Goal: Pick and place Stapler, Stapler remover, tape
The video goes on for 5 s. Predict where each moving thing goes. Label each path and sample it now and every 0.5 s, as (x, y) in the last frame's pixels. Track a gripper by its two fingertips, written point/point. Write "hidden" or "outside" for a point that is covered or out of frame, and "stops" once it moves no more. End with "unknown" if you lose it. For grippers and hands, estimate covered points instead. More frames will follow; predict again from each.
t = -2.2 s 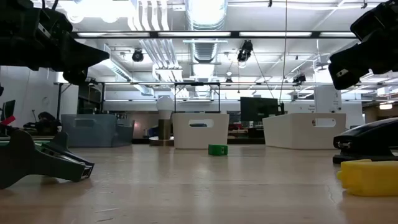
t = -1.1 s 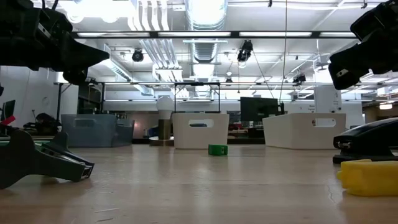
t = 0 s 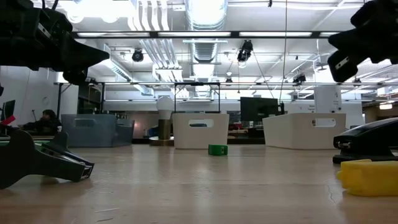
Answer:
black stapler: (377, 141) (377, 141) (377, 141) (377, 141) (377, 141) (376, 141) (375, 142) (363, 130) (349, 116) (331, 100) (313, 84)
robot's right gripper: (329, 41)/(329, 41) (334, 12)/(331, 15) (334, 5)/(310, 34) outside/(365, 111) outside/(372, 134) outside/(373, 137) (396, 137)/(378, 137) (389, 133)/(372, 134) (357, 112)/(345, 115) (315, 82)/(311, 83) (296, 62)/(300, 64)

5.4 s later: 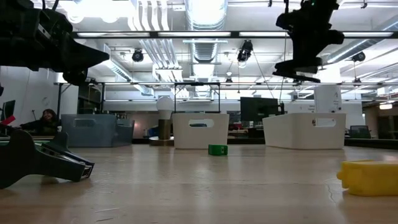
black stapler: (298, 70) (302, 92) (302, 104) (304, 110) (307, 119) (308, 125) (309, 128) stops
robot's right gripper: (295, 67)/(301, 68) (297, 91)/(304, 92) (301, 103)/(308, 104) (300, 105)/(307, 106) (302, 116)/(309, 117) (303, 122)/(310, 122) (305, 132)/(313, 131) (300, 125)/(308, 125) (295, 117)/(302, 117) (291, 113)/(298, 114) (278, 96)/(283, 97)

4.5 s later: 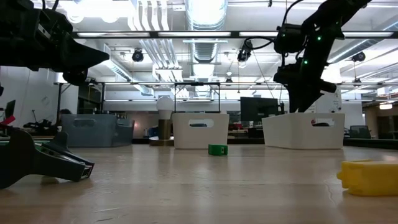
small green tape roll: (218, 150) (218, 150) (218, 150) (218, 150) (218, 150) (218, 150) (218, 150) (218, 142) (216, 123) (213, 104) (248, 103)
robot's right gripper: (291, 113)/(298, 114) (278, 96)/(283, 97) (245, 57)/(249, 64) (223, 70)/(232, 83) (213, 118)/(228, 122) (208, 137)/(224, 138) (211, 147)/(225, 146) (210, 152)/(220, 152) (213, 152)/(217, 152) (212, 103)/(215, 105) (254, 72)/(257, 72)

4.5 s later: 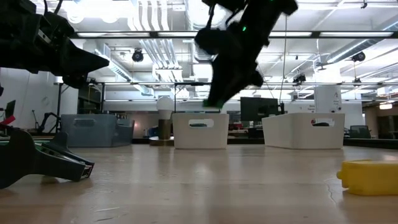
small green tape roll: (213, 104) (248, 103) (282, 103) hidden hidden hidden hidden hidden hidden hidden hidden
robot's right gripper: (212, 103)/(215, 105) (254, 72)/(257, 72) (282, 98)/(285, 99) (282, 117)/(285, 117) (283, 131)/(287, 131) (284, 133)/(290, 132) (275, 120)/(283, 120) (261, 84)/(266, 87) (259, 66)/(259, 72) (305, 84)/(285, 96) (376, 142)/(311, 147)

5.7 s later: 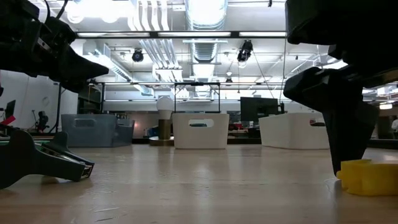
yellow plastic staple remover: (373, 178) (351, 174) (316, 144) (284, 116) (266, 82) (273, 65) (286, 92) (295, 114) hidden hidden hidden
robot's right gripper: (397, 192)/(335, 178) (370, 185)/(336, 178) (337, 164)/(322, 162) (293, 124)/(285, 123) (266, 81)/(265, 81) (274, 66)/(277, 66) (290, 102)/(293, 102) (296, 121)/(299, 120) (297, 132)/(302, 130) (294, 130)/(302, 127) (282, 101)/(289, 101)

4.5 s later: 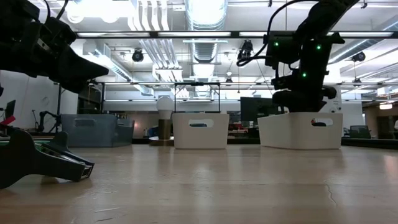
red tape roll: hidden hidden hidden hidden hidden hidden hidden hidden hidden (397, 139) (378, 119)
robot's right gripper: (294, 130)/(302, 127) (282, 101)/(289, 101) (319, 70)/(312, 80) outside outside outside outside outside outside outside (366, 132)/(361, 132)

